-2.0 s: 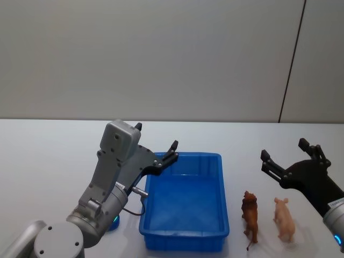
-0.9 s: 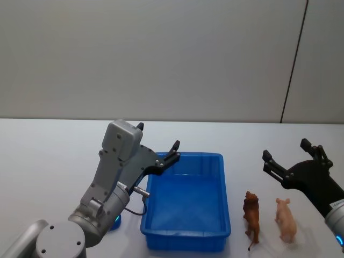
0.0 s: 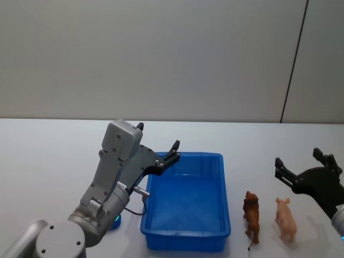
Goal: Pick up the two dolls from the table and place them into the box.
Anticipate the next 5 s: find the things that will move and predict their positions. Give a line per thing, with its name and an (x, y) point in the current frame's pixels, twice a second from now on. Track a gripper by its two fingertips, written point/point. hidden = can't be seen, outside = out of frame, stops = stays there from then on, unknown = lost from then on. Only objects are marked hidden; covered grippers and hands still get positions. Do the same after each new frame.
pink toy pig: (284, 220) (284, 220) (284, 220) (284, 220) (284, 219) (284, 216) (286, 205) (284, 183) (258, 175) (216, 178) (198, 211)
robot's right gripper: (275, 163)/(310, 153) (281, 185)/(316, 175) (280, 207)/(314, 196) (274, 219)/(307, 208) (266, 224)/(296, 214) (270, 226)/(287, 220) (276, 215)/(288, 211) (274, 192)/(286, 188) (247, 185)/(259, 179) (207, 191)/(218, 184) (179, 199)/(198, 185)

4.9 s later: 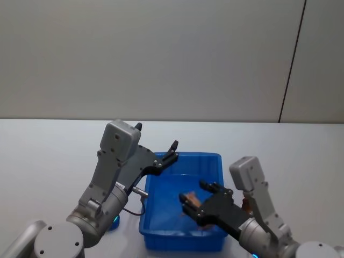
pink toy pig: (197, 210) (203, 214) (203, 214) (203, 214) (203, 214) (203, 214) (203, 214) (203, 214) (203, 215) (205, 215) (208, 215)
brown toy lion: (250, 217) (250, 217) (250, 217) (250, 217) (250, 217) (250, 217) (248, 214) (246, 198) (233, 179) (193, 193) (182, 206)
robot's right gripper: (183, 198)/(199, 186) (183, 195)/(212, 178) (216, 183)/(248, 170) (240, 190)/(273, 179) (239, 208)/(271, 196) (236, 221)/(263, 210) (242, 225)/(254, 220) (244, 212)/(254, 208) (235, 184)/(245, 180) (208, 179)/(221, 172) (197, 182)/(223, 168)

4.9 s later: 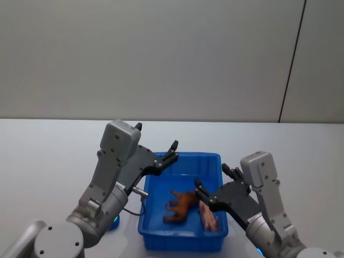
robot's left gripper: (139, 125)/(173, 141) (139, 125)/(173, 141) (139, 125)/(173, 141) (130, 132)/(164, 148) (103, 154)/(138, 166) (93, 173)/(125, 184) (90, 184)/(120, 195) (90, 193)/(118, 203) (92, 194)/(119, 204) (100, 195)/(125, 205) (109, 204)/(123, 211)
robot's right gripper: (197, 182)/(220, 170) (215, 177)/(248, 164) (246, 175)/(281, 167) (257, 176)/(293, 169) (260, 176)/(296, 169) stops

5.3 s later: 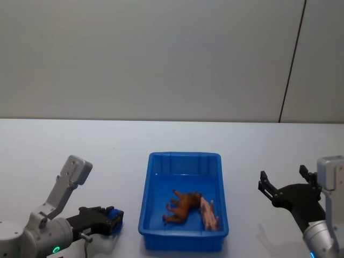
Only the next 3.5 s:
round blue toy: (112, 222) (115, 205) (127, 177) (153, 154) (175, 143) (183, 139) (188, 168) (193, 219)
robot's left gripper: (111, 209)/(119, 213) (112, 197)/(118, 201) (126, 166)/(129, 168) (155, 142)/(158, 144) (178, 131)/(180, 133) (184, 127)/(187, 129) (185, 122)/(194, 131) (181, 116)/(200, 137)

